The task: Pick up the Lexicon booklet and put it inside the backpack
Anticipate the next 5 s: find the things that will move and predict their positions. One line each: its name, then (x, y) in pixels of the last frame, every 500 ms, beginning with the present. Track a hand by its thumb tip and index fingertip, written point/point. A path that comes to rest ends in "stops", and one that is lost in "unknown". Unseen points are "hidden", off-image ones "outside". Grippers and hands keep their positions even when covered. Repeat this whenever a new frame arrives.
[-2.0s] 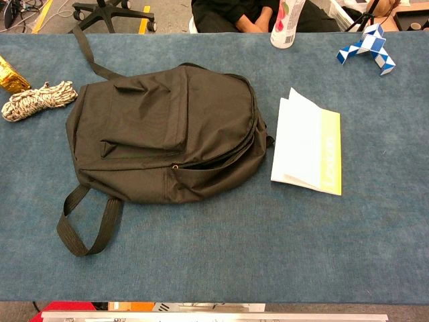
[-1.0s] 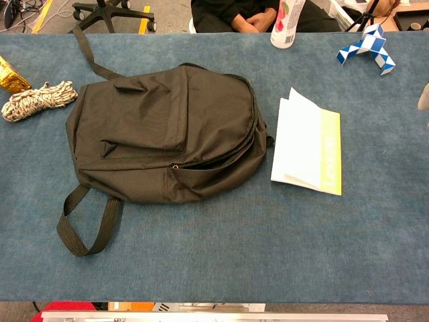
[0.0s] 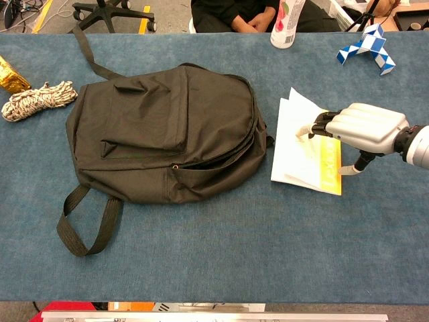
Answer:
white and yellow Lexicon booklet: (308, 144) (308, 145) (308, 144) (308, 144) (316, 146) (339, 152) (338, 153) (337, 155) stops
right robot hand: (339, 172)/(298, 135) (343, 166)/(300, 126) (327, 148)/(287, 104) (288, 131)/(251, 86) (322, 137)/(286, 94) (367, 140)/(334, 90) (369, 168)/(326, 119) (374, 179)/(327, 133) (374, 177)/(327, 134) (371, 174)/(324, 132) (370, 175)/(323, 132)

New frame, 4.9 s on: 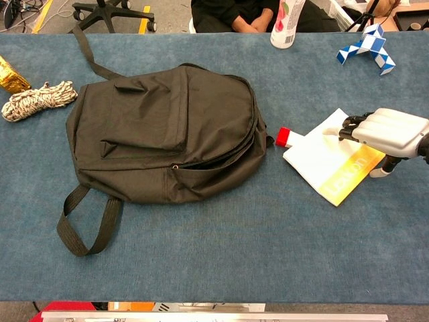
white and yellow Lexicon booklet: (335, 156) (334, 156) (324, 147) (313, 136) (303, 127) (298, 123) (301, 118) (322, 98) (355, 62) (375, 43) (379, 41)
left robot hand: outside outside outside outside outside outside outside outside (44, 152)/(66, 113) (105, 157)/(134, 120) (159, 166)/(194, 126)
right robot hand: (371, 174)/(323, 132) (369, 176)/(322, 134) (356, 164)/(318, 132) (342, 146)/(312, 122) (330, 134)/(314, 119) (324, 129)/(320, 122) (329, 122)/(327, 116) (352, 101)/(352, 94) (390, 68)/(393, 59) (416, 51)/(420, 42) (423, 48)/(427, 40)

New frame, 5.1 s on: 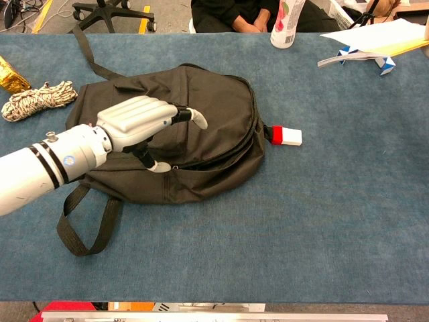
white and yellow Lexicon booklet: (379, 41) (376, 42) (379, 40) (381, 39) (383, 35) (379, 34) (365, 40) (344, 46) (302, 54) (247, 67) (209, 85)
black backpack: (166, 135) (166, 135) (166, 135) (166, 135) (166, 134) (166, 128) (163, 117) (158, 104) (155, 99) (153, 101) (151, 105)
left robot hand: (169, 168)/(205, 127) (194, 172)/(233, 119) (208, 170)/(244, 119) (209, 164)/(238, 114) (204, 151)/(224, 112) (199, 125)/(204, 102) (187, 101)/(186, 76) (175, 77)/(168, 49) (167, 67)/(157, 37) (163, 70)/(152, 39) (163, 76)/(153, 45)
right robot hand: (423, 48)/(427, 40) (419, 47)/(424, 38) (422, 46)/(427, 37) (426, 45)/(428, 36) (428, 42)/(428, 33) (426, 41)/(428, 33) (409, 45)/(414, 36) (378, 49)/(382, 40) (331, 56)/(333, 47) (276, 66)/(275, 58) (236, 83)/(235, 76)

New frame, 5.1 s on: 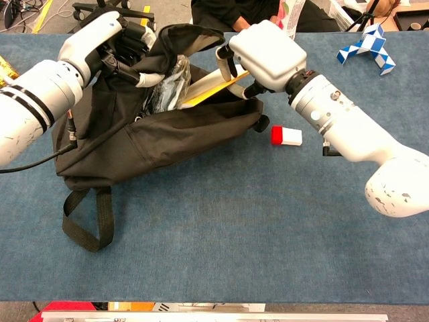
white and yellow Lexicon booklet: (202, 89) (194, 96) (187, 99) (173, 105) (171, 110) (175, 108) (176, 110) (181, 111) (188, 112) hidden hidden
black backpack: (151, 106) (150, 109) (149, 109) (148, 109) (147, 109) (147, 109) (147, 108) (148, 108) (149, 108) (152, 119) (157, 138)
left robot hand: (163, 77)/(153, 46) (161, 80)/(151, 50) (160, 81)/(150, 50) (159, 81)/(148, 50) (158, 81)/(147, 50) (158, 80)/(147, 49) (158, 80)/(147, 48) (157, 79)/(146, 48) (156, 79)/(144, 47) (157, 96)/(158, 54) (161, 126)/(184, 67)
right robot hand: (229, 87)/(228, 80) (221, 95)/(220, 88) (212, 96)/(211, 90) (195, 102)/(195, 96) (190, 109)/(190, 103) (192, 110)/(193, 103) (192, 113)/(194, 107) (197, 113)/(195, 106) (206, 106)/(190, 81) (254, 81)/(232, 43) (327, 45)/(310, 7)

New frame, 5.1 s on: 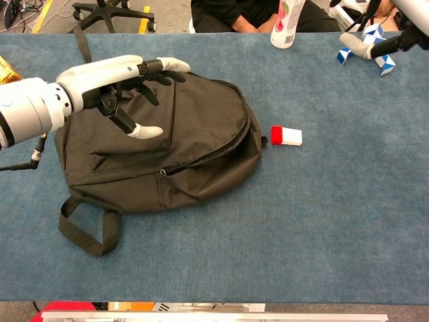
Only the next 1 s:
left robot hand: (162, 131)/(189, 69) (119, 111)/(139, 61) outside

